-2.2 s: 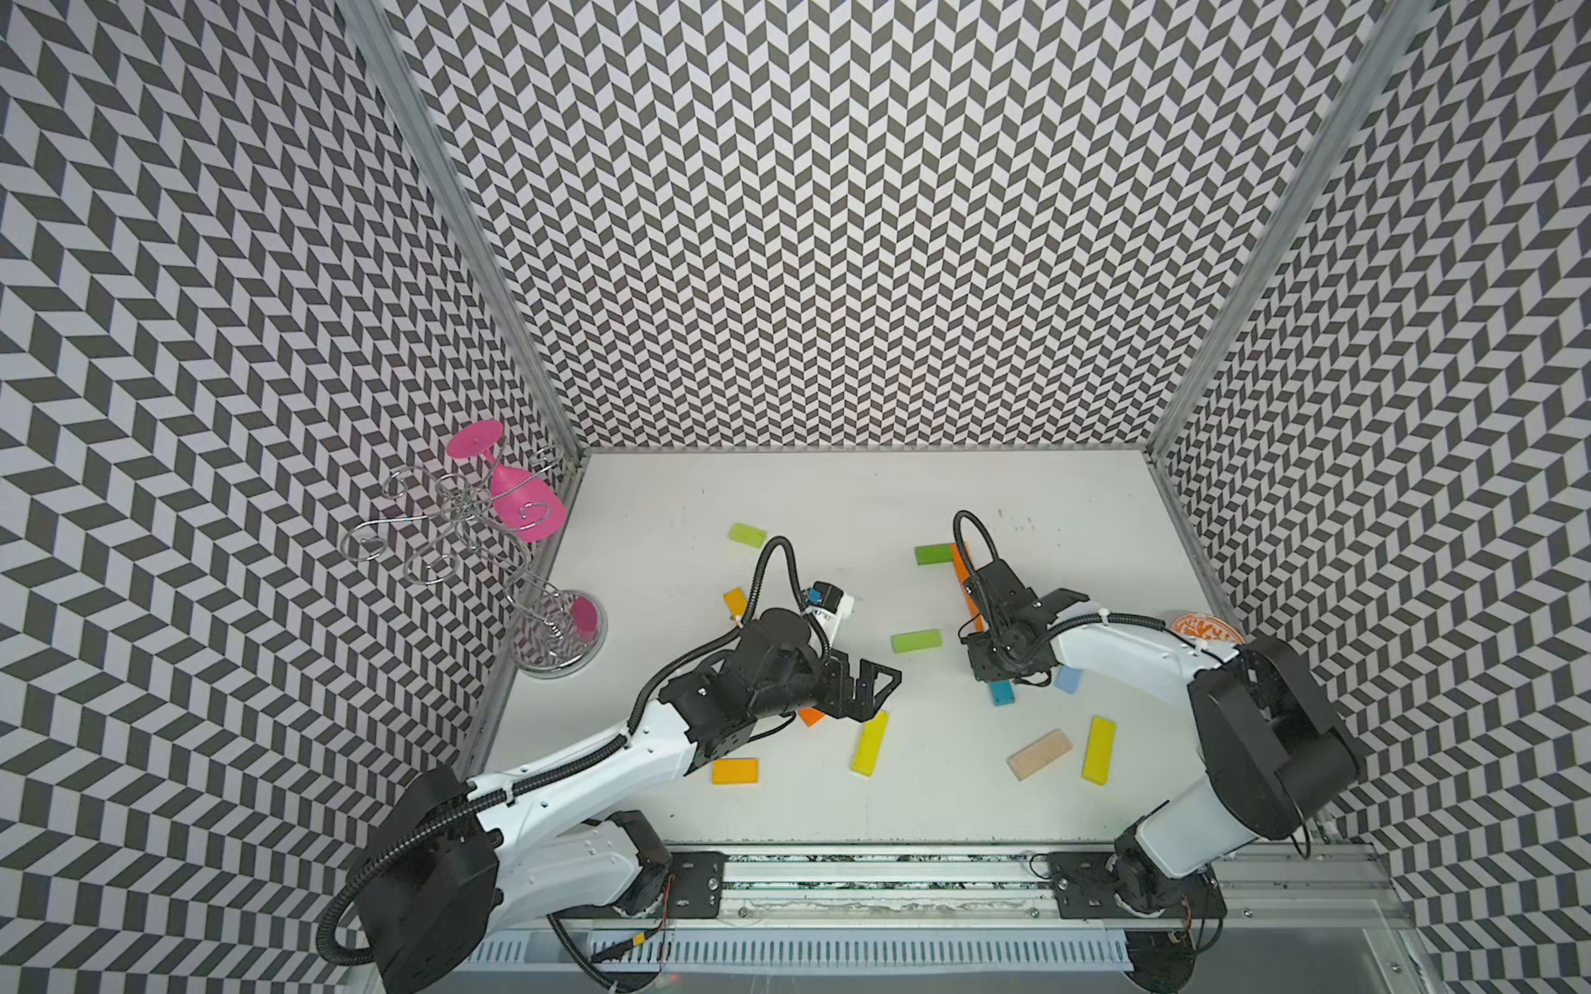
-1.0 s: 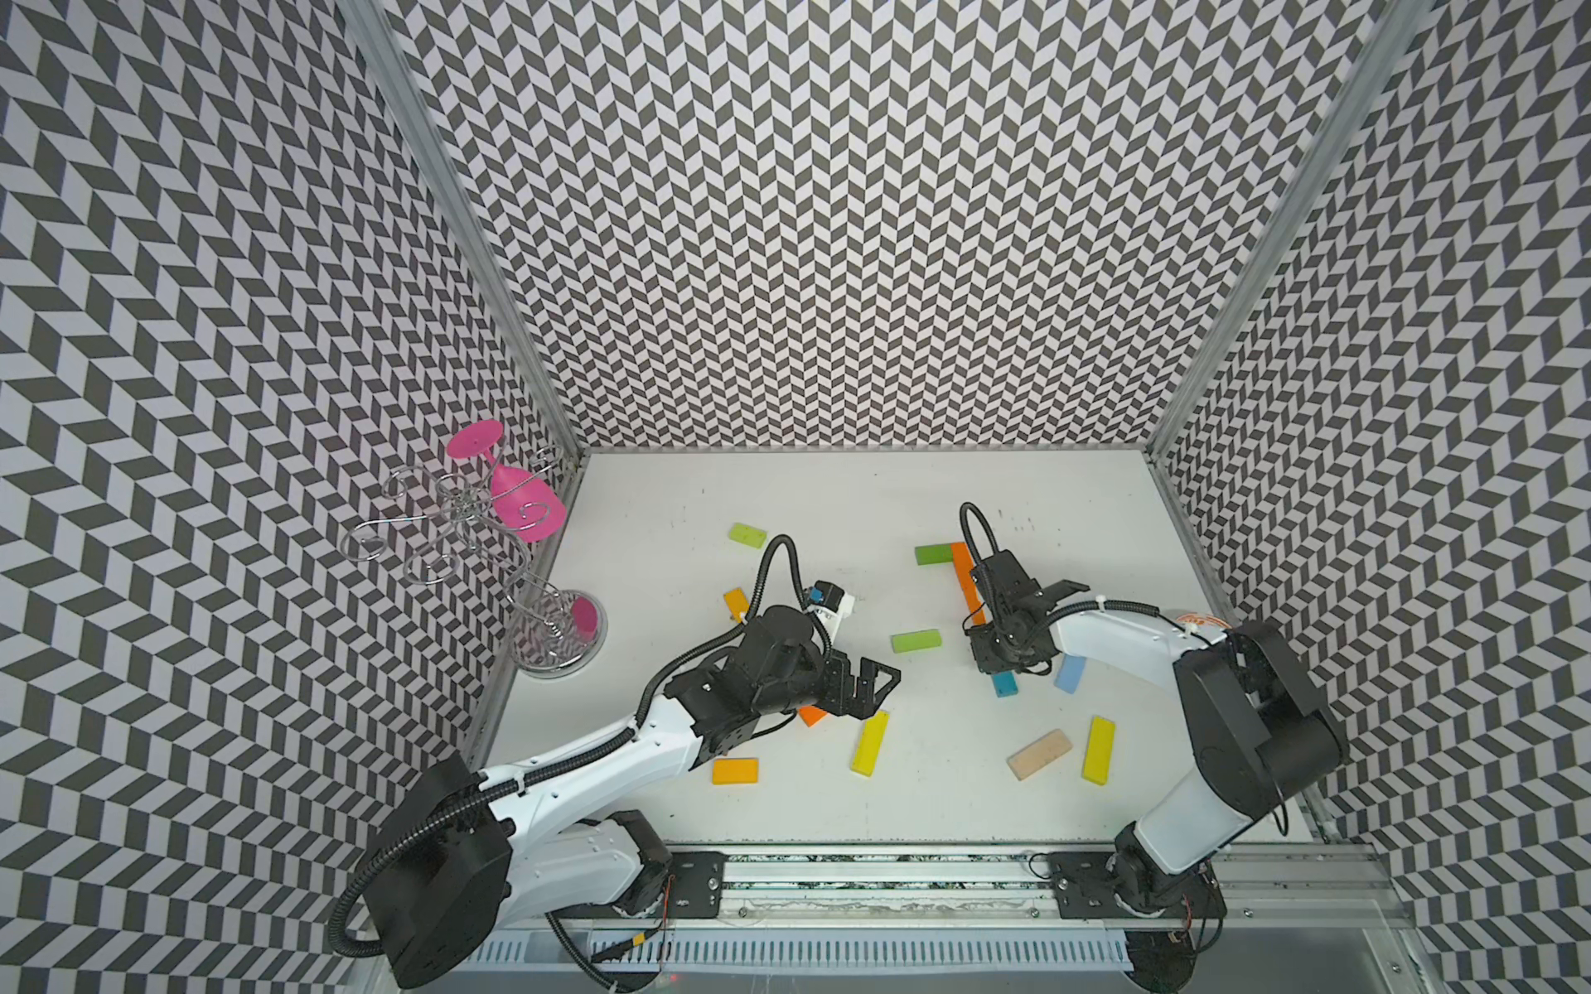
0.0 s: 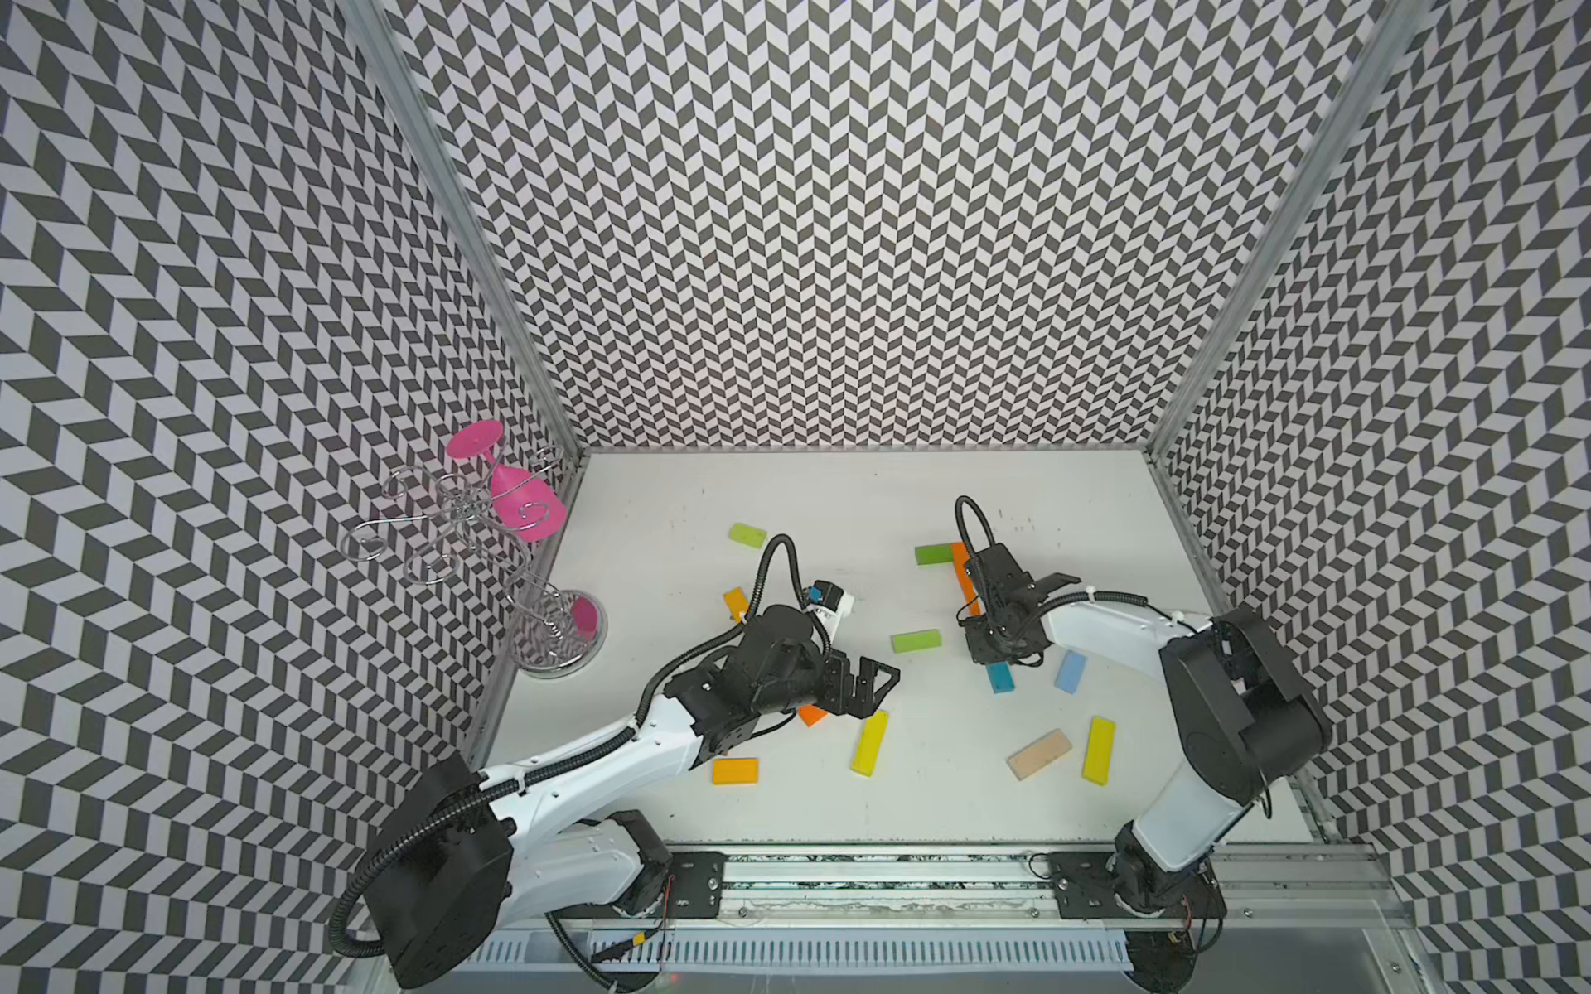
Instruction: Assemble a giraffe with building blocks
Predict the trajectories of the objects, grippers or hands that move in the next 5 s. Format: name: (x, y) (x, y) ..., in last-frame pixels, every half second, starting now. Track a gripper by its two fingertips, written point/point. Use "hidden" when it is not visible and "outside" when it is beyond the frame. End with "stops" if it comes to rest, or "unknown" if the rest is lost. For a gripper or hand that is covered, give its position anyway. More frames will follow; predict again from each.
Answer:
light blue block: (1069, 671) (1069, 671) (1069, 671) (1069, 671) (1071, 673) (1092, 671) (1110, 669) (1127, 666) (1132, 669) (1104, 686) (1059, 709)
tan wooden block: (1039, 753) (1039, 753) (1039, 753) (1039, 753) (1039, 753) (1039, 753) hidden hidden hidden hidden (998, 668)
robot's left gripper: (849, 659)/(899, 676) (849, 659)/(899, 676) (851, 661)/(901, 679) (853, 660)/(901, 679) (881, 685)/(926, 715) (954, 724)/(994, 773) (1008, 746)/(1042, 805) (1037, 741)/(1065, 794) (1041, 745)/(1052, 769) (1015, 734)/(1025, 752) (978, 660)/(992, 675)
robot's right gripper: (980, 648)/(998, 644) (971, 646)/(1013, 639) (1017, 596)/(1068, 612) (1054, 651)/(1102, 677) (1056, 662)/(1091, 685) (1089, 663)/(1102, 674) (1123, 638)/(1135, 652) (1131, 653)/(1144, 668) (1137, 658)/(1150, 673) (1118, 663)/(1131, 677) (1048, 701)/(1062, 712)

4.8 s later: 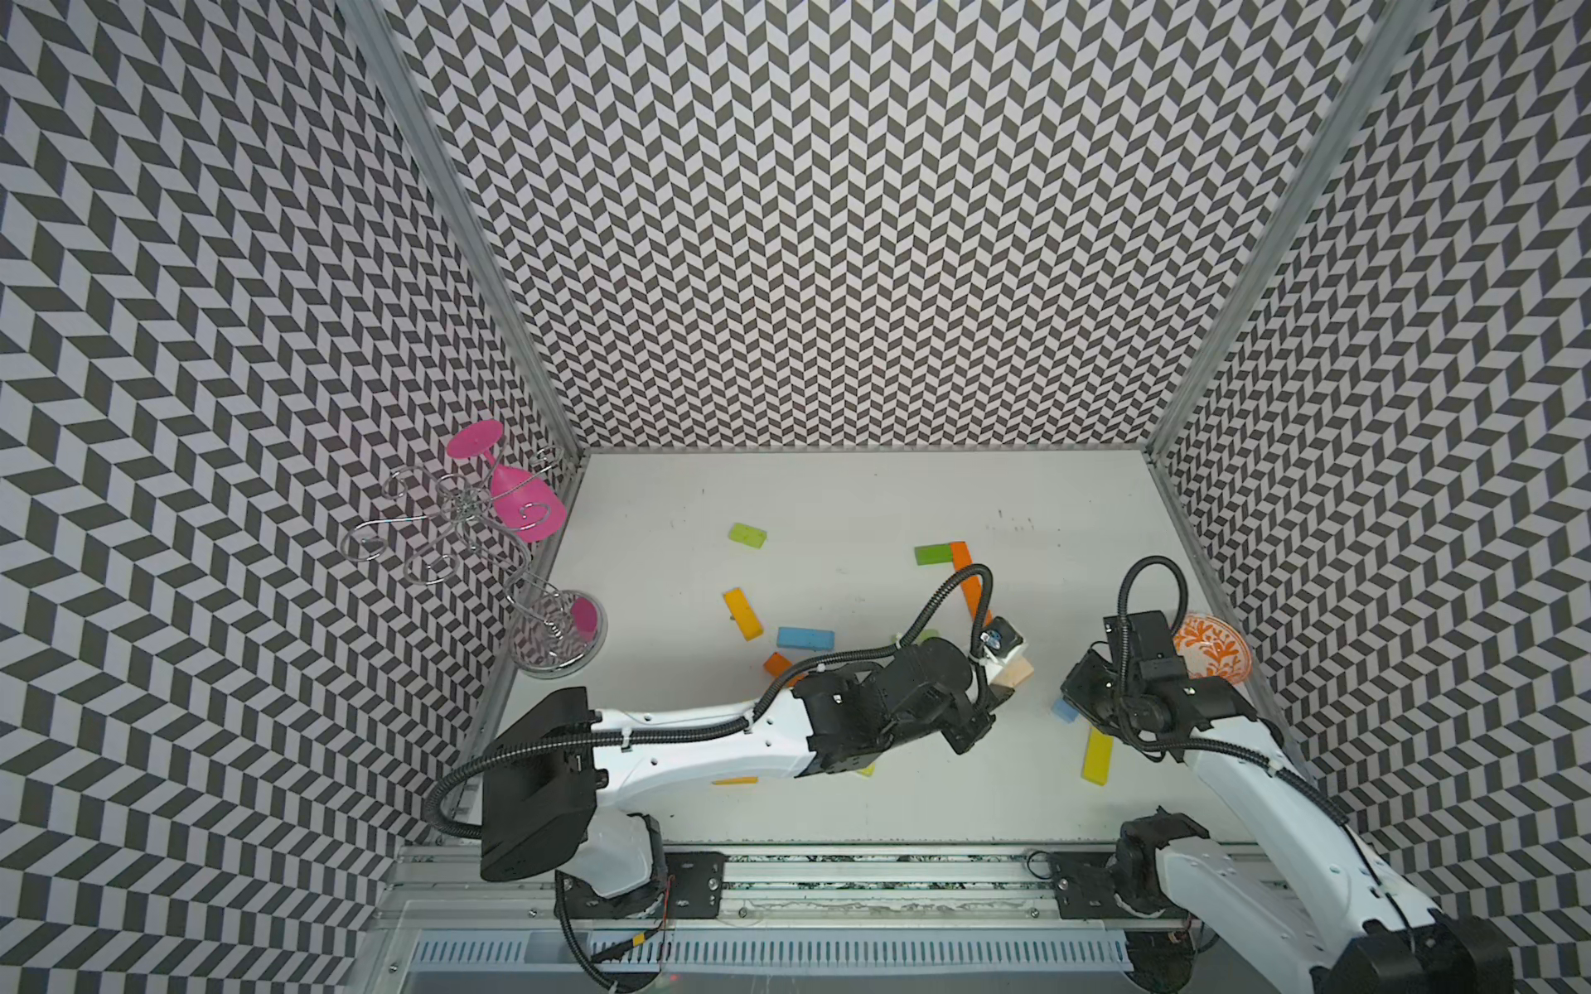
light blue block: (1071, 703) (1034, 722) (1019, 726) stops
tan wooden block: (1007, 676) (979, 652) (986, 639) (1011, 632) (1024, 629) hidden hidden hidden hidden hidden hidden
robot's left gripper: (994, 672)/(1008, 688) (957, 647)/(972, 660) (955, 644)/(970, 657) (981, 627)/(996, 640) (1034, 645)/(1046, 659) (1070, 659)/(1079, 674) (1055, 651)/(1064, 669) (1058, 646)/(1071, 673) (1056, 656)/(1065, 673) stops
robot's right gripper: (1067, 687)/(1081, 699) (1020, 724)/(1035, 734) (995, 704)/(1022, 722) (1020, 668)/(1061, 698) (1137, 624)/(1174, 669) stops

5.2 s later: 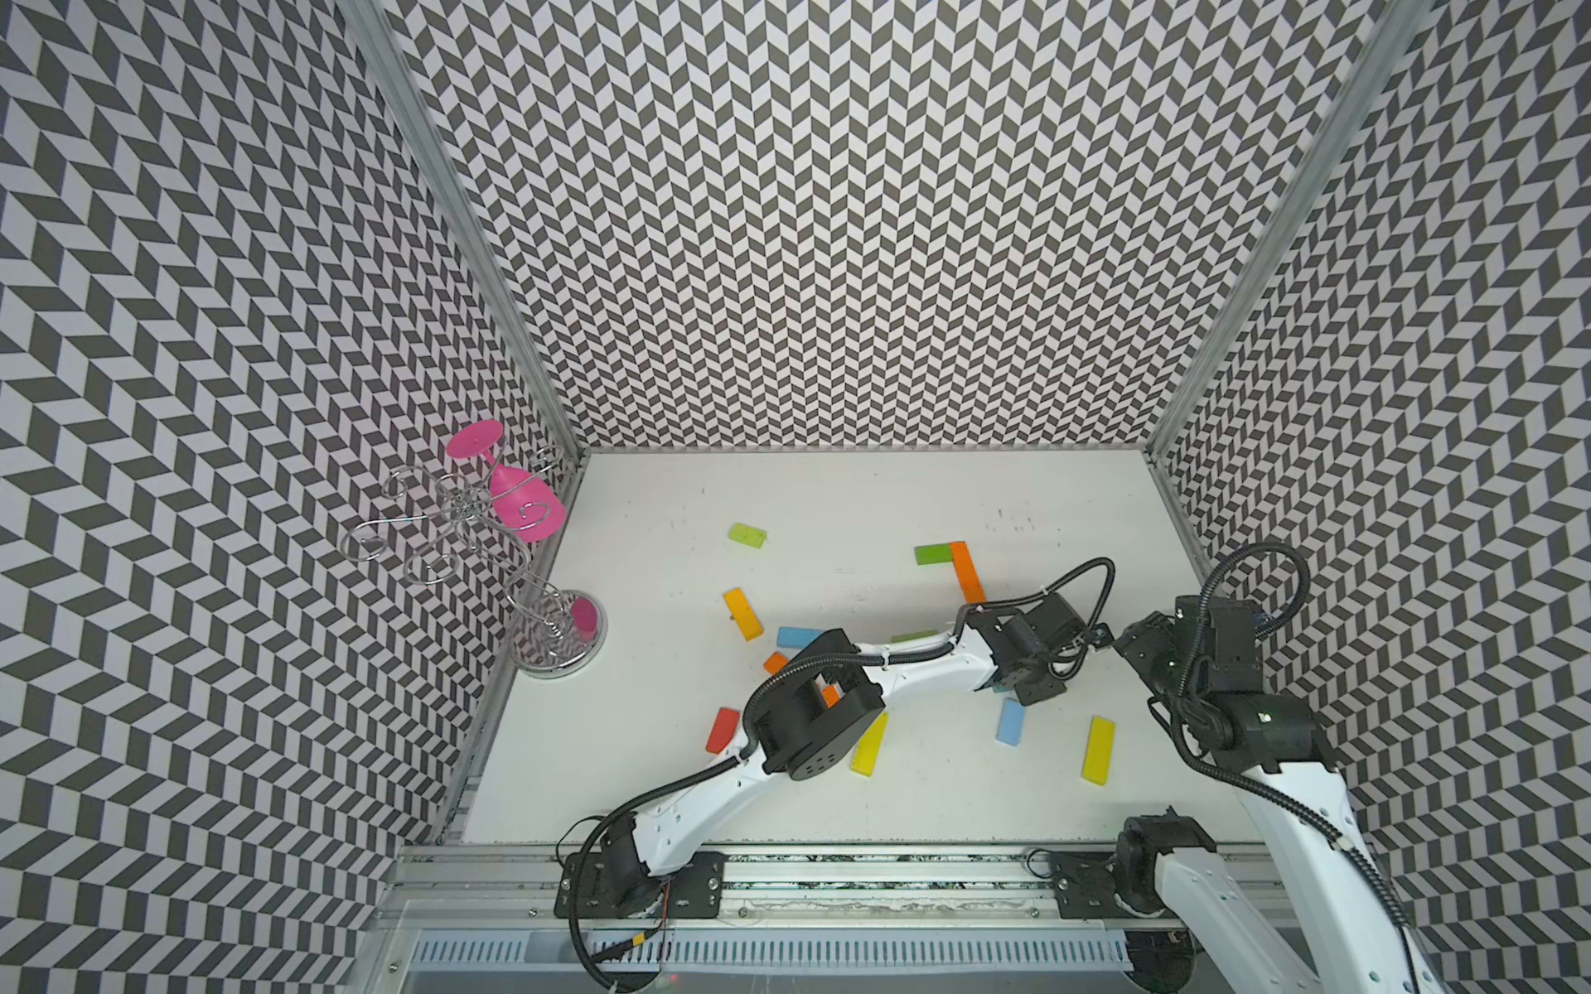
yellow block: (1099, 748) (1099, 748) (1099, 748) (1099, 748) (1099, 748) (1098, 749) (1096, 744) (1093, 719) (1102, 679) (1106, 654) (1106, 660)
robot's left gripper: (1048, 663)/(1055, 680) (1046, 663)/(1054, 681) (1043, 661)/(1055, 689) (1041, 649)/(1060, 696) (985, 564)/(1024, 609) (900, 628)/(942, 663) (946, 689)/(983, 734) (939, 683)/(978, 728) stops
robot's right gripper: (1131, 628)/(1167, 671) (1131, 628)/(1167, 671) (1131, 628)/(1167, 671) (1128, 629)/(1165, 672) (1098, 671)/(1140, 711) (1074, 714)/(1116, 753) (1074, 722)/(1106, 751) (1081, 725)/(1094, 738) (1110, 653)/(1122, 667) stops

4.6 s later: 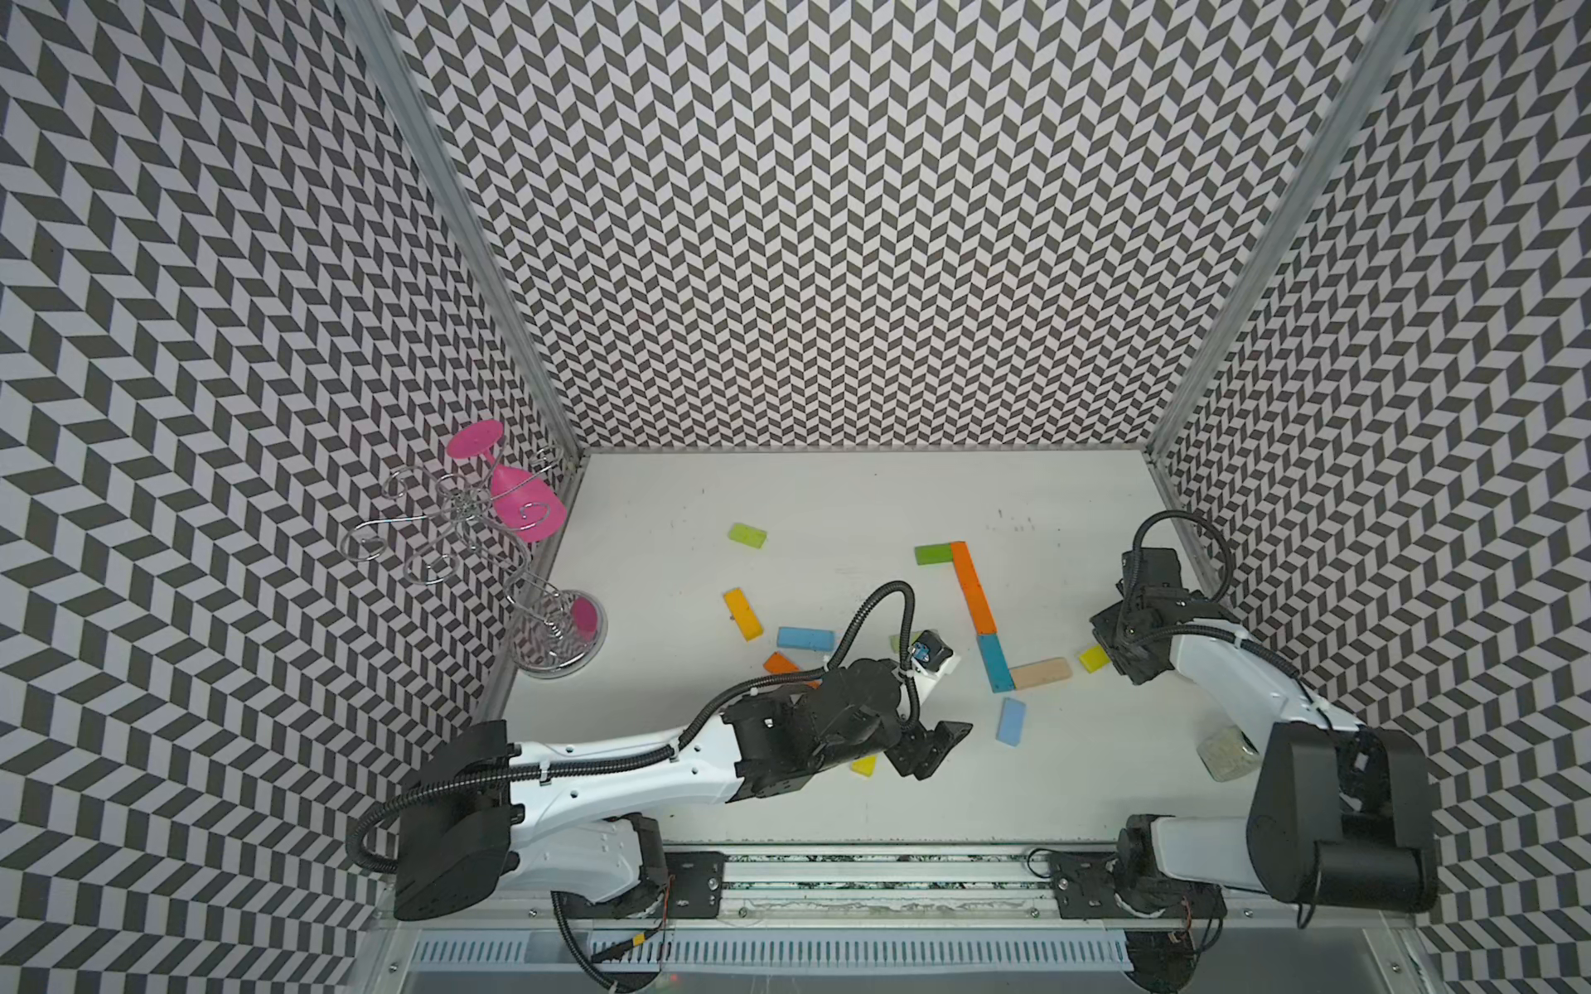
robot's left gripper: (931, 682)/(970, 728) (930, 683)/(969, 728) (930, 675)/(970, 720) (928, 675)/(968, 720) (927, 676)/(967, 722) (926, 676)/(967, 722) (926, 676)/(967, 721) (926, 676)/(967, 721) (913, 658)/(955, 699) (882, 629)/(925, 659) (872, 641)/(916, 669)
robot's right gripper: (1110, 638)/(1120, 653) (1108, 642)/(1122, 665) (1103, 644)/(1117, 666) (1104, 645)/(1114, 663) (1101, 647)/(1109, 664) (1099, 649)/(1107, 666) (1092, 648)/(1100, 665) (1087, 637)/(1102, 670) (1093, 630)/(1117, 672) (1044, 638)/(1079, 666) (996, 709)/(1036, 726)

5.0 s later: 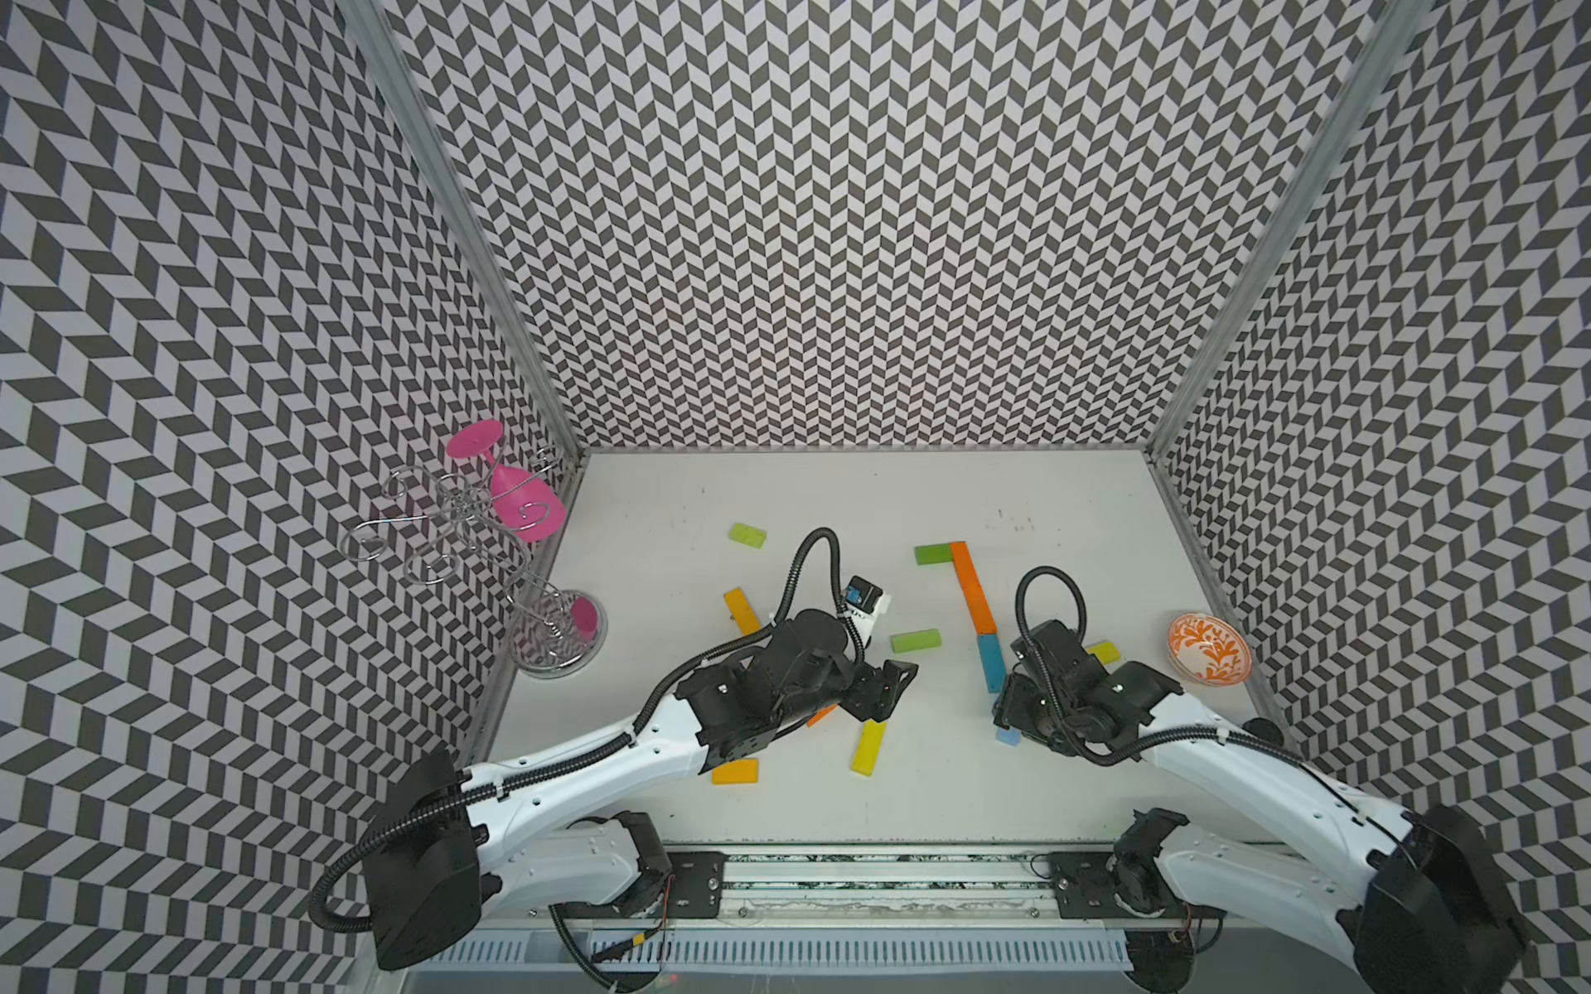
robot's left gripper: (872, 641)/(916, 669) (870, 645)/(914, 672) (869, 646)/(913, 673) (869, 646)/(913, 673) (869, 646)/(913, 673) (869, 646)/(913, 673) (859, 635)/(904, 662) (832, 621)/(880, 646) stops
robot's right gripper: (996, 709)/(1036, 726) (994, 722)/(1028, 735) (999, 719)/(1019, 726) (997, 717)/(1015, 722) (994, 714)/(1012, 718) (985, 710)/(1022, 717) (947, 633)/(984, 632) (912, 636)/(932, 601) (920, 657)/(928, 621) (916, 658)/(922, 623) (909, 655)/(914, 636)

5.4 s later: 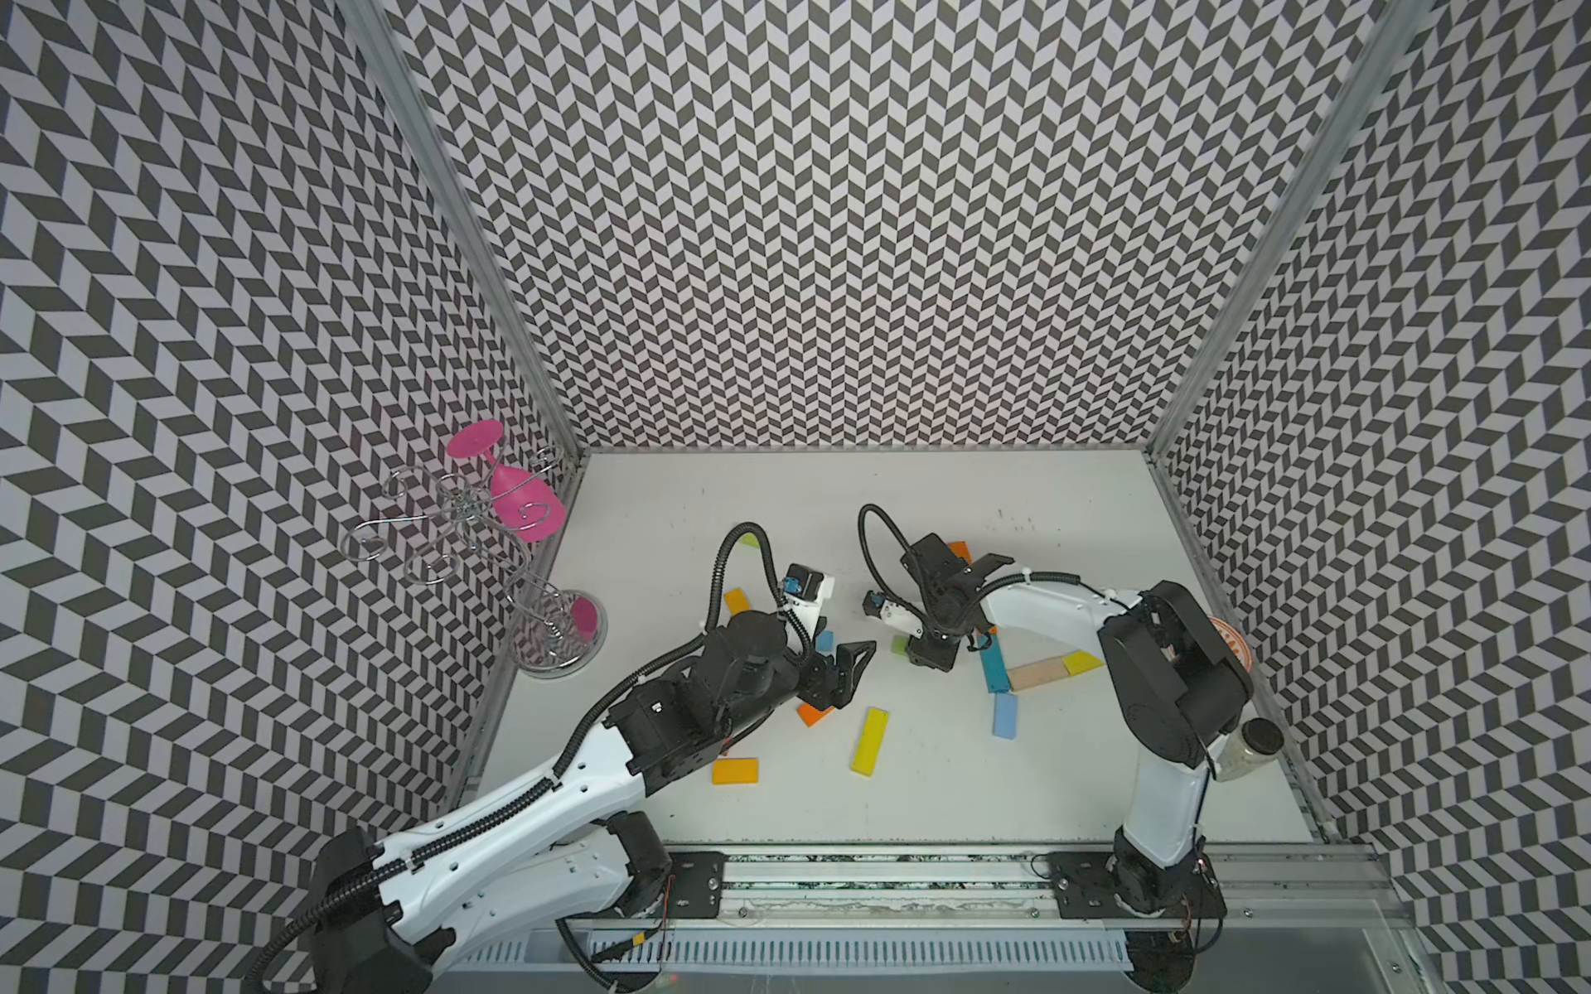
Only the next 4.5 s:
light green block: (917, 644) (937, 584) (1034, 585) hidden (1111, 512) hidden hidden hidden hidden hidden
robot's left gripper: (827, 621)/(874, 645) (829, 621)/(875, 646) (847, 626)/(889, 655) (848, 628)/(889, 659) (841, 622)/(881, 656) (854, 649)/(890, 691) (861, 660)/(895, 705) stops
robot's right gripper: (913, 663)/(918, 645) (927, 616)/(935, 605) (1027, 584)/(1043, 584) (1079, 634)/(1094, 641) (1089, 538)/(1105, 537) (1106, 675)/(1118, 666) (1132, 709)/(1144, 699) stops

